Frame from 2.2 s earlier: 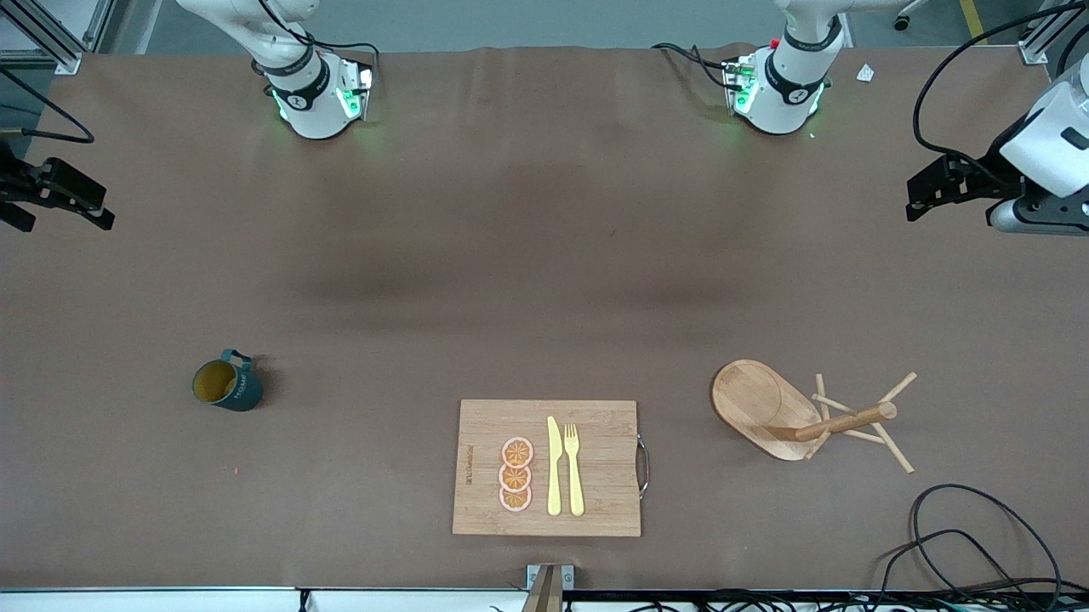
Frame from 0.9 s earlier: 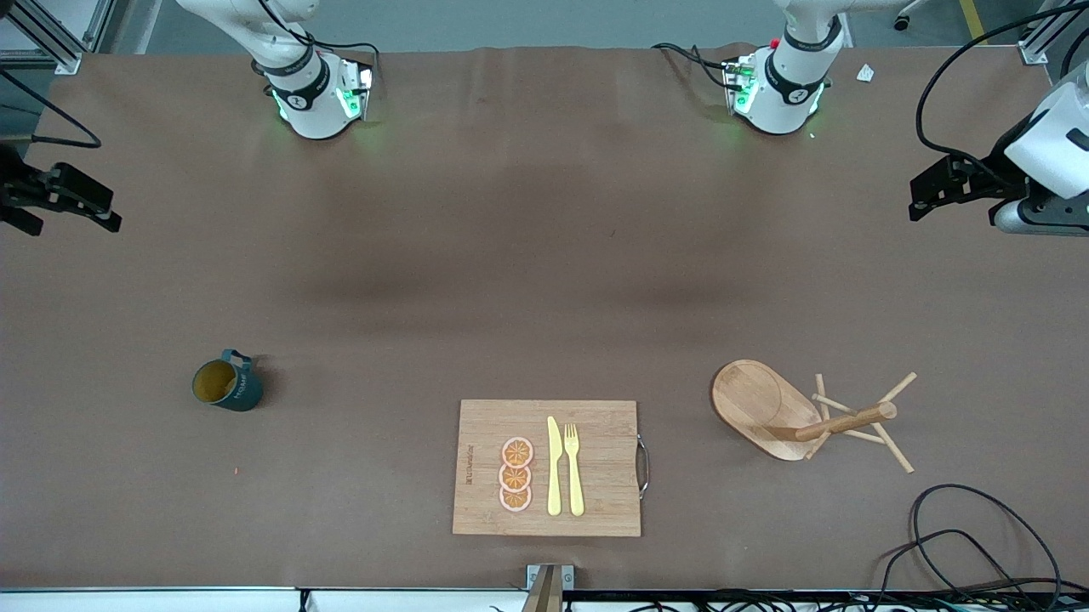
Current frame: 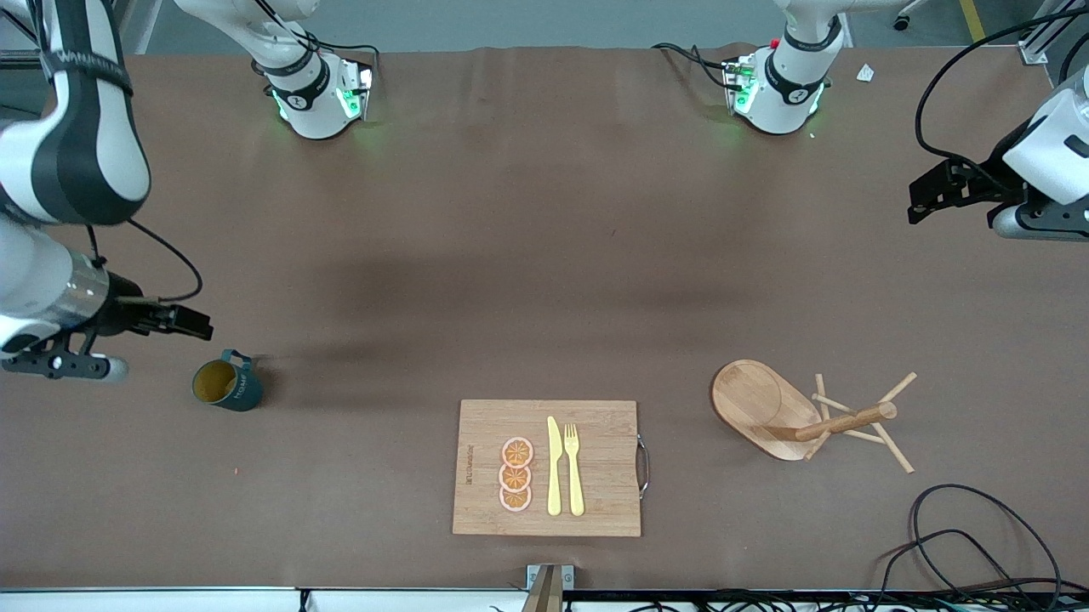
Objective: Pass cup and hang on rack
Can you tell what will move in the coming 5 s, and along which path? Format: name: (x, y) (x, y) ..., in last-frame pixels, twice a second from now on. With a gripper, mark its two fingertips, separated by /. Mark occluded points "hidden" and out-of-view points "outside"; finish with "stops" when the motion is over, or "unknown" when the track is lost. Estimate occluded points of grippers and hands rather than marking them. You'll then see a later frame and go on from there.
dark teal mug: (228, 381) (228, 381) (228, 381) (228, 381) (228, 383) (302, 370) (406, 349) (510, 329) (579, 325) (606, 318) (610, 317)
robot's right gripper: (149, 329)/(206, 334) (164, 356)/(210, 373) (200, 373)/(239, 391) (223, 380)/(251, 393) (234, 389)/(236, 389) (267, 387)/(270, 387) (390, 362)/(392, 360) (522, 303)/(524, 302) (591, 302)/(593, 300) (615, 298)/(617, 296) (609, 308)/(629, 292)

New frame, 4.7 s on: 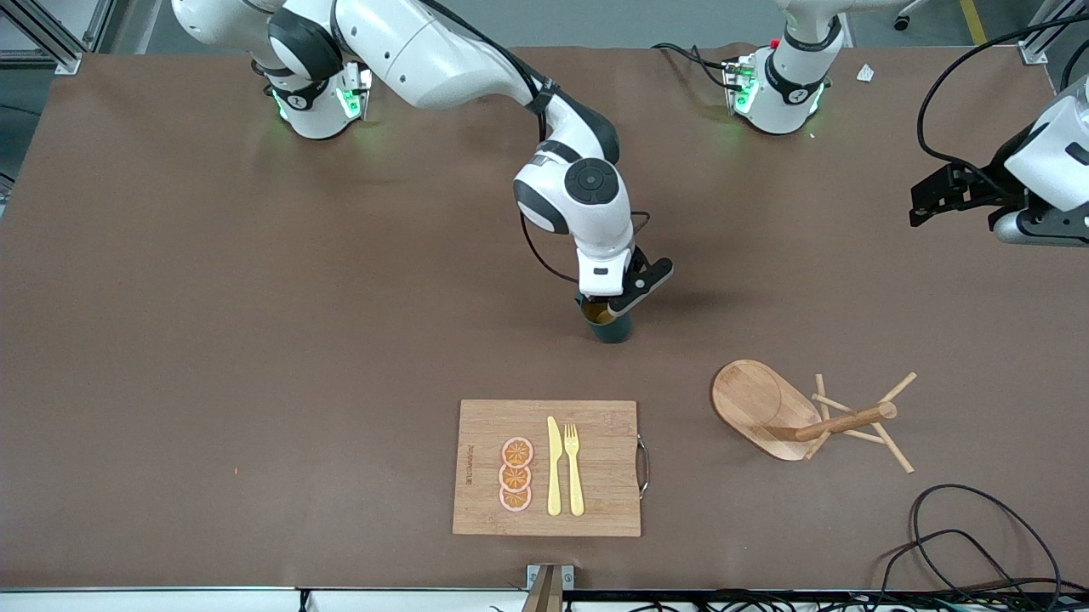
robot's left gripper: (915, 221)/(987, 225) (912, 221)/(986, 226) (911, 223)/(984, 228) (891, 223)/(964, 224) (878, 216)/(950, 217) (845, 206)/(916, 203) (742, 186)/(808, 167) (642, 176)/(699, 148) (571, 179)/(616, 145) (549, 227)/(584, 191) (540, 281)/(572, 248)
robot's right gripper: (616, 298)/(619, 295) (605, 314)/(636, 290) (459, 369)/(513, 350) (233, 410)/(295, 405) (84, 356)/(149, 361) (51, 277)/(119, 283) (52, 225)/(120, 231) (35, 213)/(105, 217) (35, 212)/(106, 215) (15, 205)/(89, 209) (17, 204)/(91, 207)

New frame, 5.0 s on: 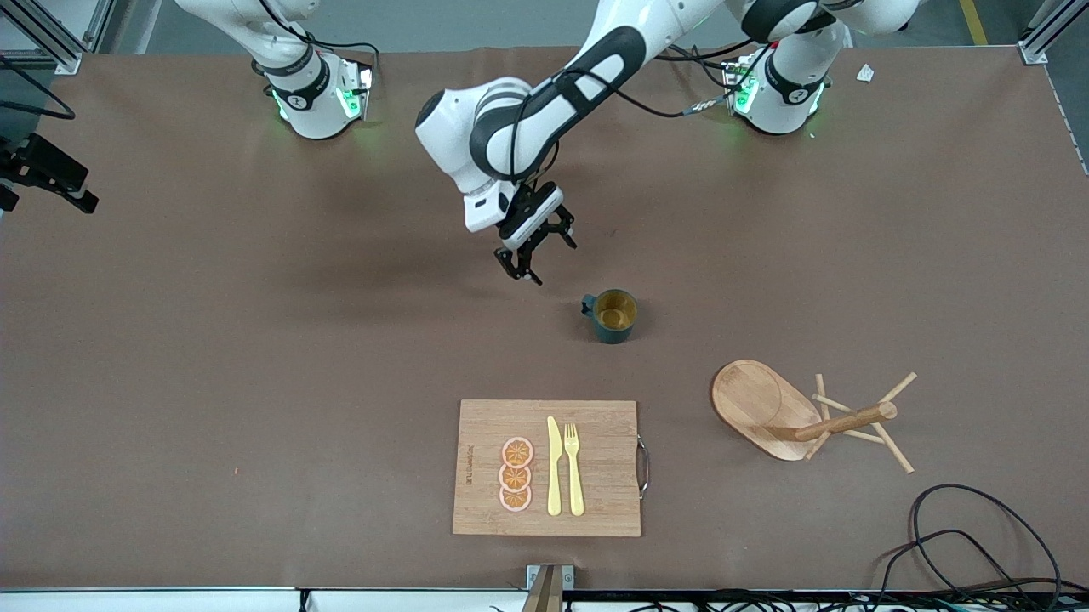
dark teal mug: (611, 316) (611, 316) (611, 316) (611, 316) (611, 316) (611, 316) (611, 316) (611, 316) (612, 319) (629, 327) (655, 338)
robot's left gripper: (540, 279)/(572, 246) (550, 302)/(579, 270) (557, 304)/(579, 278) (568, 312)/(589, 284) (572, 314)/(592, 287) (579, 317)/(597, 291) (585, 312)/(596, 296) (589, 310)/(594, 302) (584, 311)/(590, 302) (584, 311)/(588, 301) (619, 319)/(623, 306)

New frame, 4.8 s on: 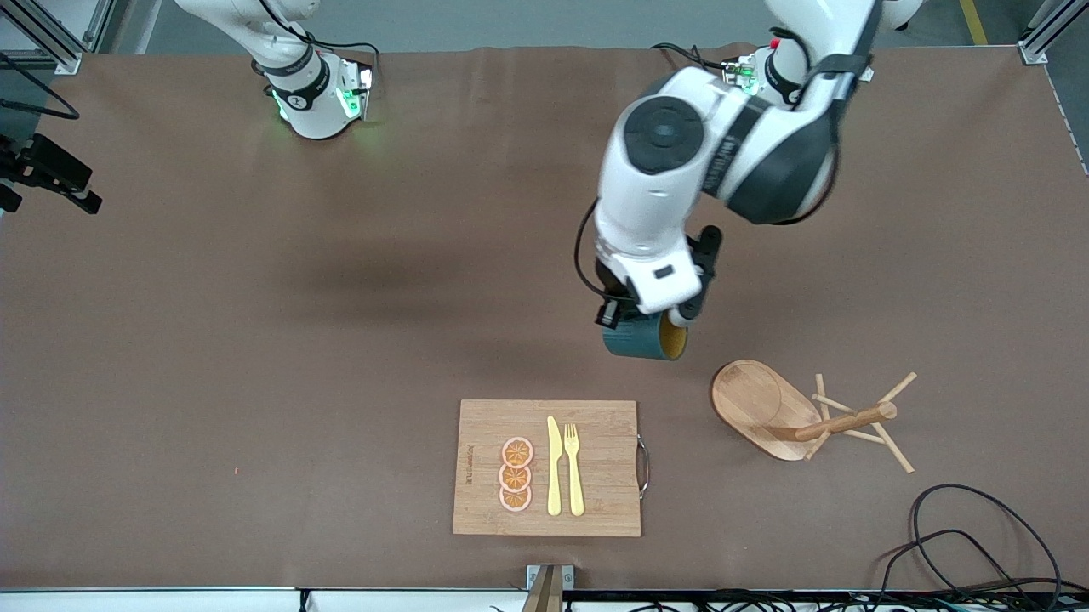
dark teal mug: (645, 335) (677, 343) (709, 352) (739, 363) (764, 381) (783, 393) (794, 397) (802, 400) (808, 402) (815, 405) (817, 406)
robot's left gripper: (610, 315)/(615, 304) (637, 327)/(641, 314) (693, 334)/(696, 321) (749, 342)/(751, 329) (778, 368)/(779, 355) (805, 382)/(804, 369) (814, 388)/(814, 375) (815, 389)/(815, 376) (824, 391)/(823, 379) (827, 393)/(826, 381) (831, 406)/(830, 374)

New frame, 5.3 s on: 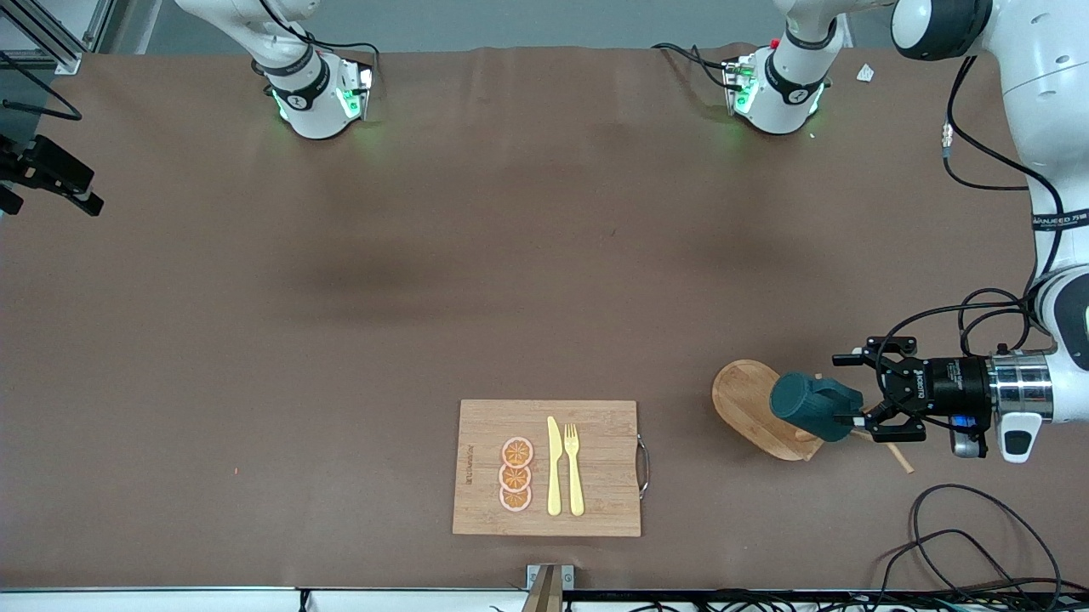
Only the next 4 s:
robot's left gripper: (834, 415)/(833, 364) (812, 359)/(832, 312) (831, 273)/(883, 244) (841, 247)/(909, 231) (863, 212)/(943, 213) (867, 186)/(946, 187) (871, 177)/(947, 177) stops

